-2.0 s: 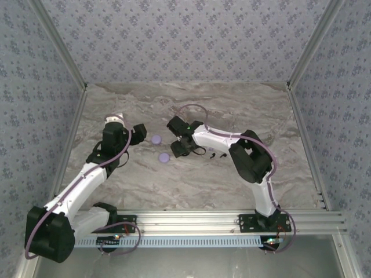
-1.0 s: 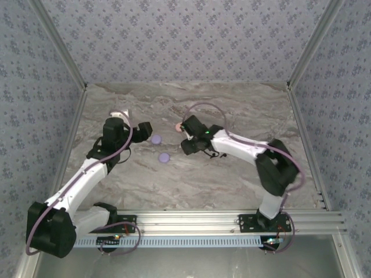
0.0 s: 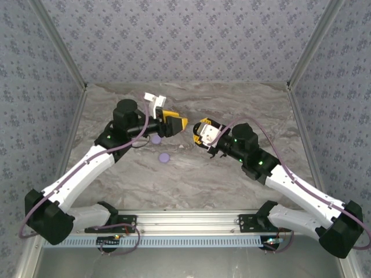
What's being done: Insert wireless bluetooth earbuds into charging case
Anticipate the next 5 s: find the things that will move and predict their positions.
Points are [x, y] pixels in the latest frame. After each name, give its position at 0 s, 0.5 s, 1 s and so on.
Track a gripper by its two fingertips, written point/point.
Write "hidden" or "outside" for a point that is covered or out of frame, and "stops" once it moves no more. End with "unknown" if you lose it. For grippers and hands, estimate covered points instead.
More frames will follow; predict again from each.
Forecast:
robot's left gripper: [179, 114]/[187, 118] [193, 123]/[200, 126] [197, 125]/[201, 128] [200, 128]/[201, 129] [196, 122]/[197, 124] [197, 123]/[198, 126] [197, 124]/[198, 126] [198, 127]/[199, 129] [191, 128]/[193, 130] stops
robot's right gripper: [195, 133]/[201, 122] [194, 133]/[200, 122] [196, 130]/[202, 120] [196, 132]/[204, 118] [209, 131]/[224, 113] [206, 126]/[217, 111] [203, 118]/[214, 105] [208, 116]/[222, 103] [220, 133]/[235, 132] [221, 151]/[233, 152] [220, 155]/[230, 157]

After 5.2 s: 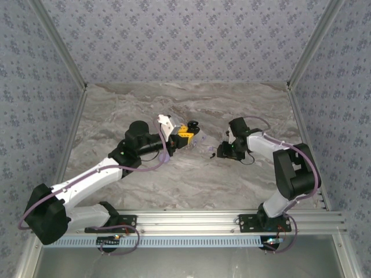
black round charging case: [193, 127] [192, 128] [192, 128] [192, 128] [196, 129] [199, 131] stops
robot's left gripper: [191, 130]/[193, 132] [191, 130]/[192, 132] [190, 130]/[192, 133] [190, 130]/[191, 132] [195, 132]/[196, 134] [200, 135]/[202, 137] [201, 133]/[202, 135] stops
robot's right gripper: [220, 155]/[228, 156] [219, 152]/[226, 153] [221, 153]/[226, 153] [221, 147]/[225, 147] [221, 120]/[225, 120] [208, 118]/[211, 117] [206, 123]/[210, 122] [205, 124]/[209, 123] [205, 126]/[209, 124] [205, 122]/[209, 121] [205, 121]/[209, 120]

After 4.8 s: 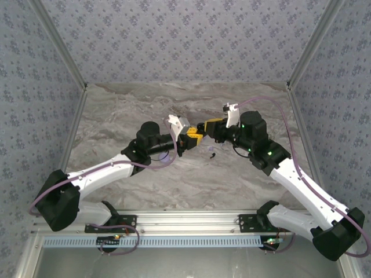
black round charging case: [201, 130] [202, 128] [202, 126] [198, 124] [189, 123] [185, 123] [185, 124] [185, 124] [185, 124] [185, 124] [181, 124]
black earbud: hidden hidden hidden [199, 125] [191, 124] [187, 125] [187, 125] [187, 125] [187, 125] [187, 125] [184, 125]
robot's left gripper: [201, 131]/[202, 133] [202, 130]/[203, 132] [203, 129]/[204, 131] [199, 126]/[201, 128] [185, 125]/[187, 127] [184, 126]/[186, 128] [184, 126]/[186, 128] [184, 127]/[186, 129] [184, 127]/[186, 129] [184, 127]/[186, 129] [181, 127]/[183, 129]
robot's right gripper: [205, 121]/[209, 120] [205, 121]/[209, 120] [204, 122]/[209, 121] [211, 120]/[221, 119] [212, 149]/[222, 150] [213, 155]/[219, 155] [214, 155]/[217, 155] [212, 152]/[215, 152] [211, 151]/[213, 151] [206, 150]/[209, 149] [203, 152]/[206, 151]

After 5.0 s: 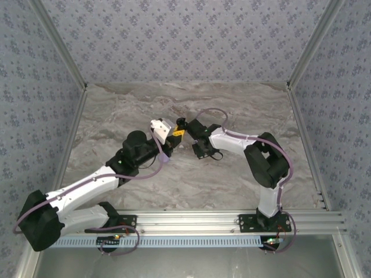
black round charging case: [181, 124] [180, 125] [179, 126] [179, 126] [179, 126] [179, 126] [179, 126] [179, 127] [180, 129] [187, 129] [194, 129]
robot's left gripper: [181, 127]/[183, 129] [178, 129]/[180, 130] [178, 129]/[180, 131] [177, 128]/[180, 130] [177, 128]/[179, 130] [177, 128]/[179, 130] [178, 129]/[180, 131] [178, 129]/[180, 131] [179, 131]/[181, 133] [192, 129]/[194, 131] [198, 130]/[200, 132]
robot's right gripper: [203, 152]/[206, 151] [205, 145]/[210, 144] [202, 150]/[207, 149] [203, 149]/[208, 148] [203, 148]/[208, 147] [204, 151]/[209, 150] [204, 151]/[209, 150] [204, 151]/[209, 150] [207, 148]/[210, 147] [214, 122]/[218, 122] [206, 120]/[209, 119]

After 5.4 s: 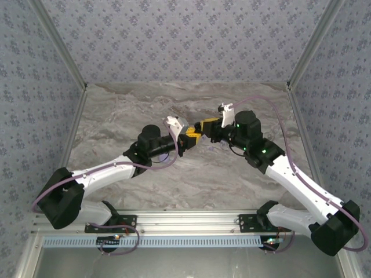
black round charging case: [199, 129] [199, 129] [199, 129] [199, 128] [201, 126] [201, 126] [195, 124] [177, 118] [169, 120] [167, 125] [166, 128]
robot's left gripper: [199, 131]/[200, 132] [199, 131]/[200, 133] [199, 132]/[200, 133] [199, 131]/[201, 133] [200, 128]/[202, 130] [201, 129]/[202, 131] [202, 129]/[203, 131] [182, 121]/[184, 122] [161, 120]/[163, 120] [166, 125]/[168, 125] [158, 125]/[165, 123]
robot's right gripper: [202, 121]/[205, 120] [199, 123]/[202, 122] [199, 126]/[202, 125] [198, 124]/[204, 121] [203, 119]/[215, 113] [194, 127]/[203, 121] [198, 128]/[207, 120] [215, 122]/[231, 117] [223, 122]/[237, 124] [224, 123]/[239, 126] [216, 131]/[232, 131]

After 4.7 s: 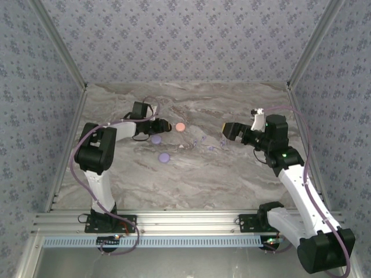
purple round charging case: [164, 158] [164, 158] [164, 158] [164, 158] [165, 158] hidden hidden hidden hidden [197, 127] [199, 129]
robot's left gripper: [164, 126]/[169, 125] [153, 117]/[161, 116] [125, 121]/[138, 117] [108, 130]/[123, 124] [108, 132]/[123, 126] [108, 133]/[124, 126] [112, 132]/[127, 126] [138, 127]/[149, 124] [175, 119]/[183, 121] [193, 124]/[197, 127] [199, 127]/[200, 128]
robot's right gripper: [223, 125]/[238, 127] [205, 136]/[223, 134] [171, 149]/[187, 141] [155, 154]/[171, 143] [158, 156]/[172, 146] [164, 158]/[176, 151] [168, 156]/[176, 151] [182, 137]/[190, 131] [192, 131]/[200, 122] [193, 131]/[201, 121] [194, 133]/[204, 121]

